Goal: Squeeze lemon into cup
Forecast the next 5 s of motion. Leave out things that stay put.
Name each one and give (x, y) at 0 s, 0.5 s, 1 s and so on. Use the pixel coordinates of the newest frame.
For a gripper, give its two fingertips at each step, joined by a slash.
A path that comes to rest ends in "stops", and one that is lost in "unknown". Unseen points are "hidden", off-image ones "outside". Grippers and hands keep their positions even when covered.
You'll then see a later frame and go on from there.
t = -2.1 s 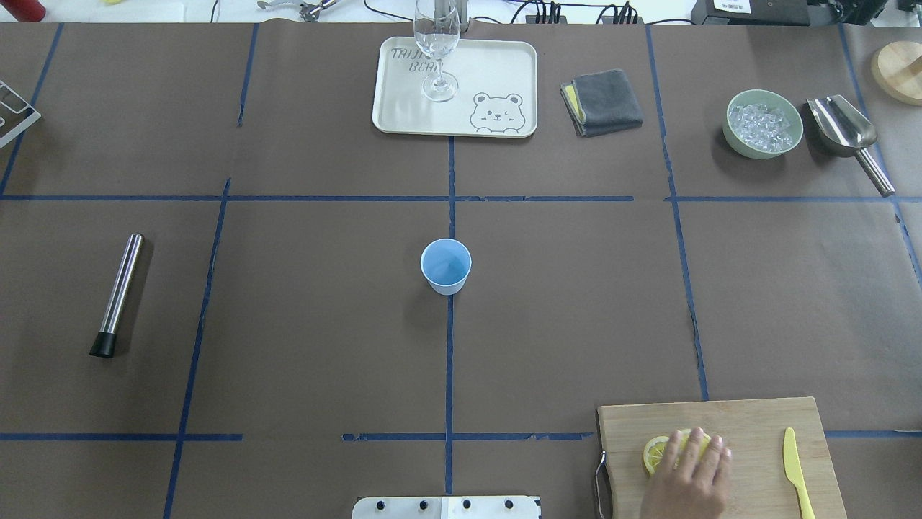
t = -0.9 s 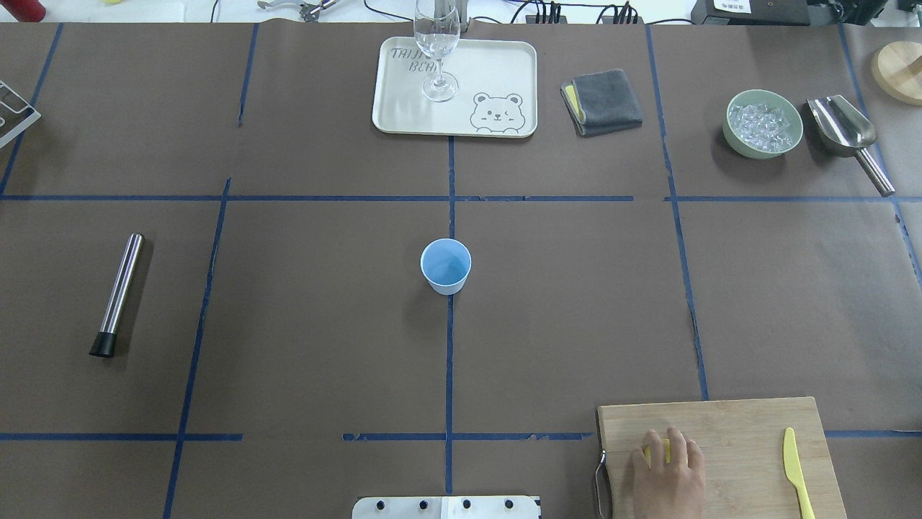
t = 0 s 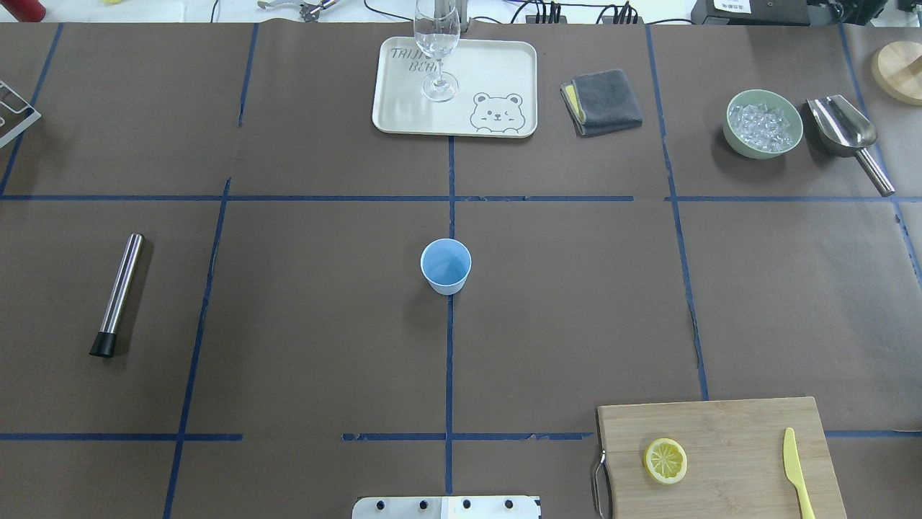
robot's right gripper: outside outside (912, 189)/outside (805, 232)/(855, 228) (690, 310)/(745, 313) (641, 390)/(699, 394) (637, 443)/(695, 446) (641, 455)/(700, 457) (641, 459)/(699, 461) (639, 462)/(695, 463) (644, 459)/(683, 460)

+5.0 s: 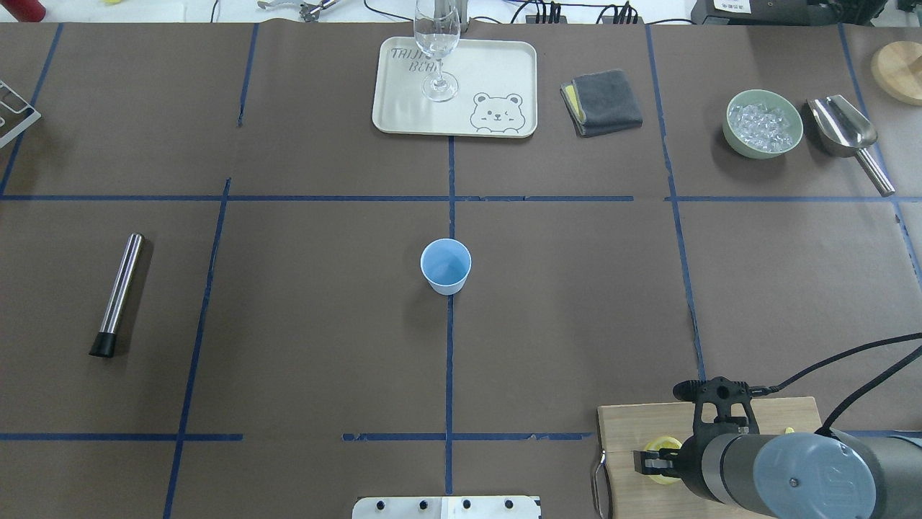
lemon slice: (666, 458) (669, 453) (674, 448) (679, 442) (670, 420) (600, 358) (529, 297) (470, 261) (449, 258) (447, 264) (447, 266)
robot's right gripper: (644, 459)/(683, 460) (650, 454)/(679, 455) (656, 452)/(681, 453) (662, 451)/(688, 452) (650, 425)/(677, 427) (596, 372)/(621, 377) (521, 295)/(548, 303) (457, 255)/(483, 265) (433, 246)/(459, 256) stops

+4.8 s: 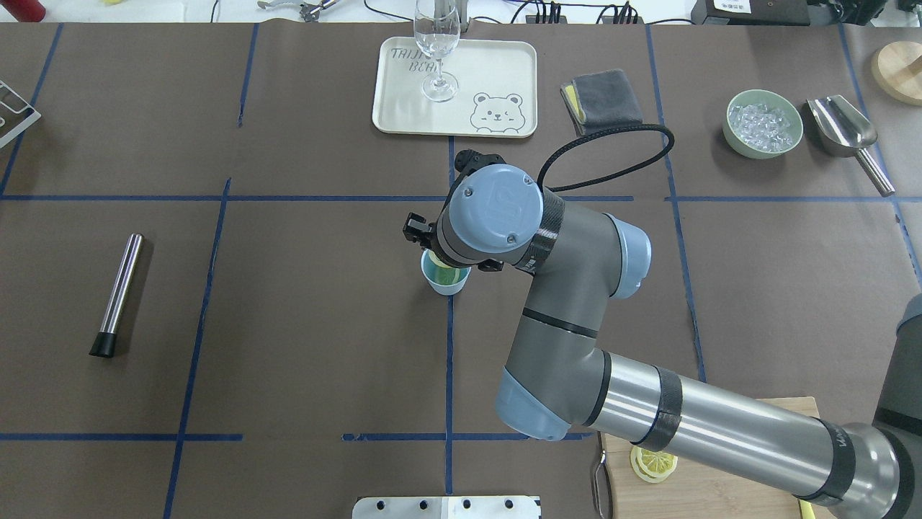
steel muddler with black tip: (118, 296) (118, 296) (118, 296) (118, 296) (118, 296) (118, 296) (115, 296) (132, 285) (236, 266) (335, 232) (383, 179)
robot's left gripper: outside outside outside (35, 210)/(87, 218) (92, 235)/(141, 243) (109, 249)/(154, 258) (119, 258)/(145, 263) (140, 249)/(155, 252) (253, 232)/(266, 238) (370, 189)/(383, 199) (393, 105)/(409, 117)
robot's right gripper: (428, 246)/(462, 259) (424, 241)/(472, 260) (494, 228)/(548, 249) (587, 224)/(644, 237) (601, 227)/(657, 240) (603, 229)/(659, 241) (602, 230)/(658, 242) (602, 230)/(658, 242) (613, 232)/(669, 244) (650, 227)/(707, 235) (663, 227)/(719, 233)

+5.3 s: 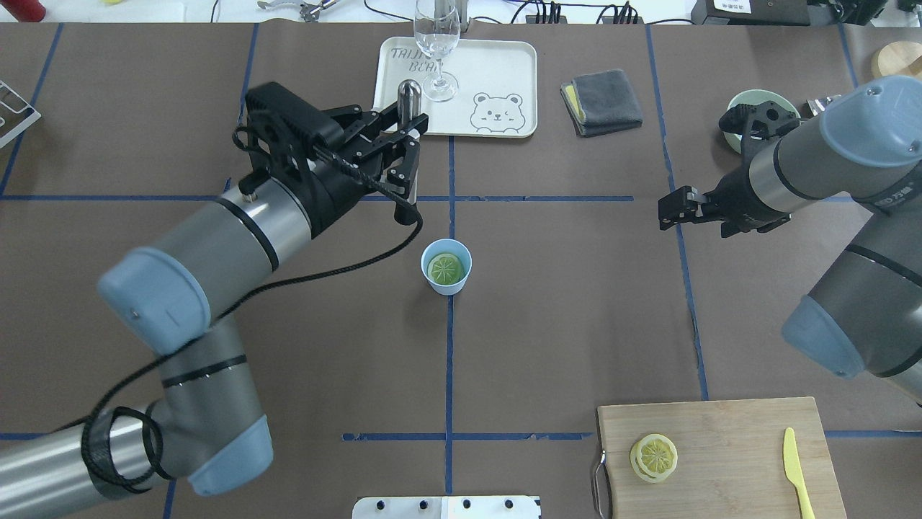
steel muddler with black tip: (408, 151) (418, 173) (428, 195) (438, 216) (443, 227) (446, 236) (449, 212) (433, 151) (390, 111) (306, 131) (195, 174)
robot's left gripper: (408, 108)/(426, 119) (422, 141)/(440, 150) (433, 166)/(451, 176) (434, 178)/(451, 188) (444, 198)/(460, 207) (446, 210)/(463, 219) (450, 183)/(467, 193) (433, 107)/(452, 117) (387, 63)/(405, 74) (306, 86)/(321, 95) (200, 126)/(215, 129)

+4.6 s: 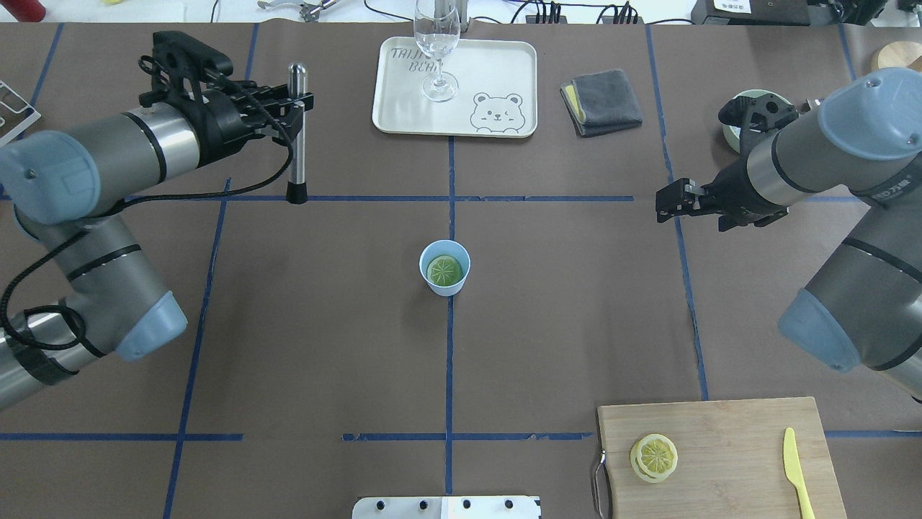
steel muddler with black tip: (297, 134) (184, 179) (112, 235) (100, 255) (100, 273) (100, 285) (98, 292) stops
robot's left gripper: (298, 91)/(313, 99) (188, 133)/(202, 135) (113, 195)/(130, 196) (94, 216)/(112, 218) (110, 235)/(126, 238) (107, 247)/(124, 250) (109, 257)/(125, 259) (105, 260)/(121, 262) (105, 260)/(122, 262) (90, 249)/(142, 255) (77, 204)/(131, 214)
robot's right gripper: (660, 218)/(717, 226) (660, 217)/(716, 225) (660, 218)/(716, 225) (660, 218)/(716, 226) (660, 218)/(717, 226) (660, 218)/(716, 226) (660, 218)/(716, 225) (659, 217)/(716, 225) (659, 217)/(716, 225) (663, 214)/(719, 222) (741, 170)/(799, 176)

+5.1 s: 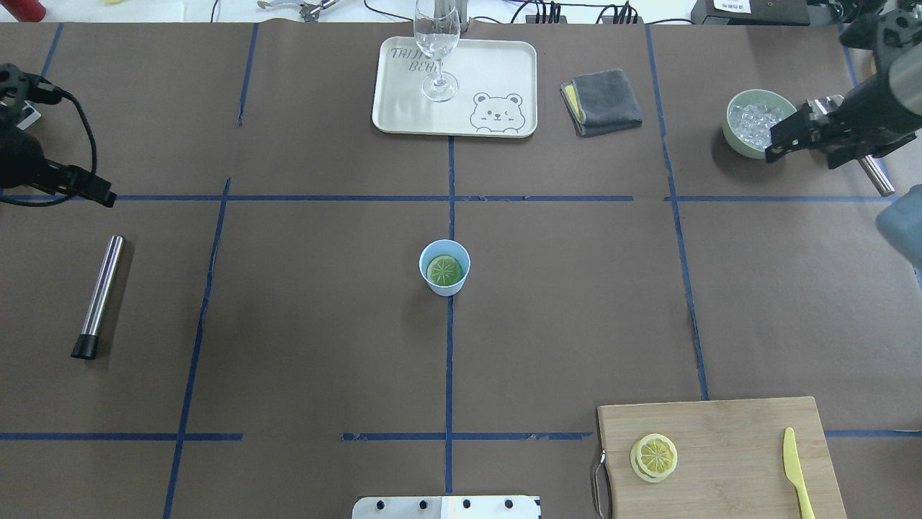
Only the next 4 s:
robot's left gripper: (58, 190)/(111, 203) outside outside outside outside outside outside outside outside
robot's right gripper: (771, 158)/(829, 163) (890, 134)/outside outside outside outside outside outside stops

